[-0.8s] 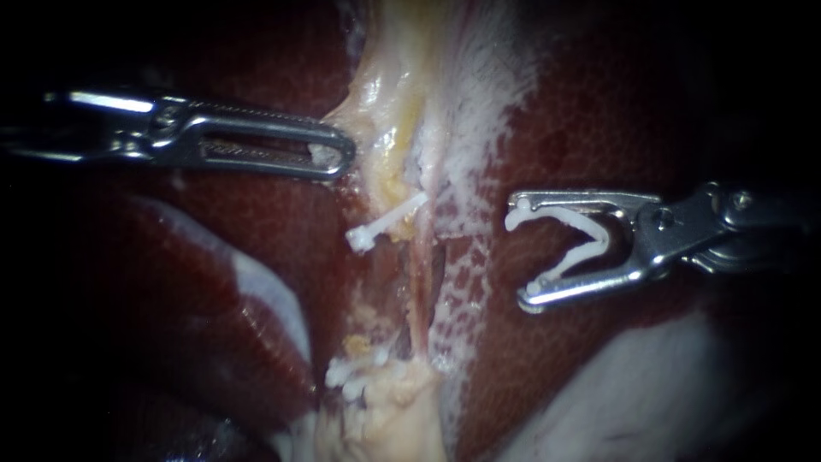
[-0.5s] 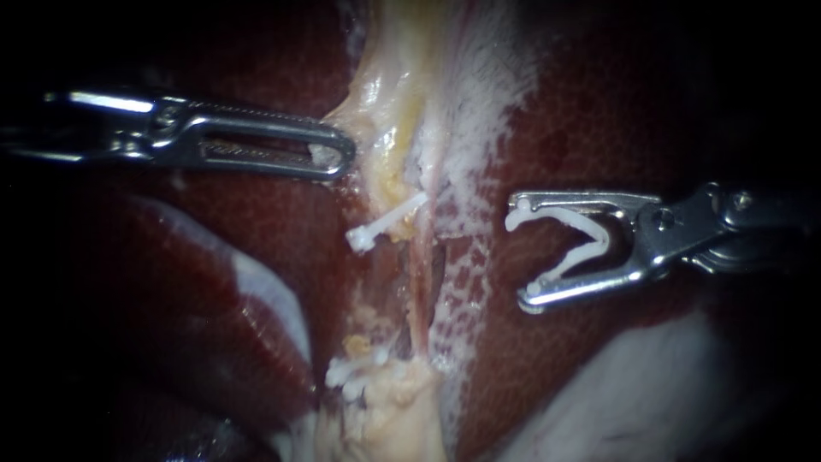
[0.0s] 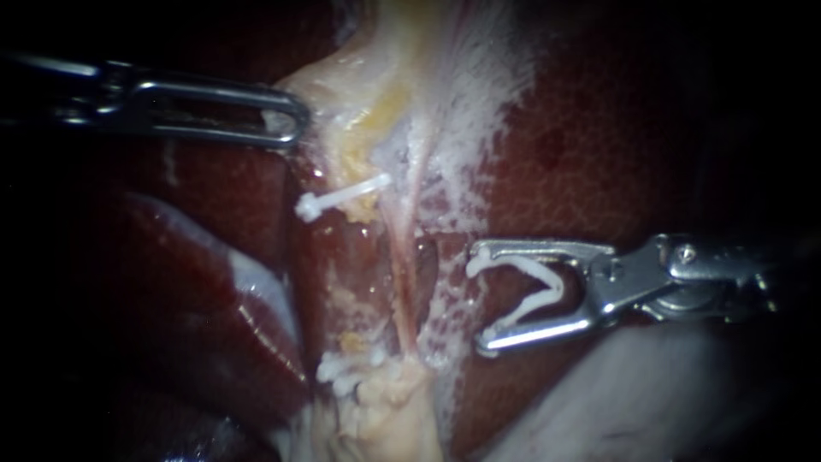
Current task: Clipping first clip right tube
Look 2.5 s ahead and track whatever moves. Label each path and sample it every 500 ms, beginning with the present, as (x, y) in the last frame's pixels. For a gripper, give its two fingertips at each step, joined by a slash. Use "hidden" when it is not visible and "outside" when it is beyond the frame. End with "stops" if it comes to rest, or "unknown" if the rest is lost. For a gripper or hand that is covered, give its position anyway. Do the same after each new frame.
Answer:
white surgical clip: (518, 290) (457, 304) (431, 323) (412, 342) (415, 357) (410, 349)
gallbladder neck tissue: (367, 103) (339, 95) stops
left gripper: (308, 126)/(304, 113) (266, 104)/(262, 92) stops
right gripper: (470, 249)/(480, 348) (414, 267)/(421, 353) (385, 288)/(394, 371) (363, 310)/(375, 391) (366, 338)/(378, 402) (363, 355)/(369, 373)

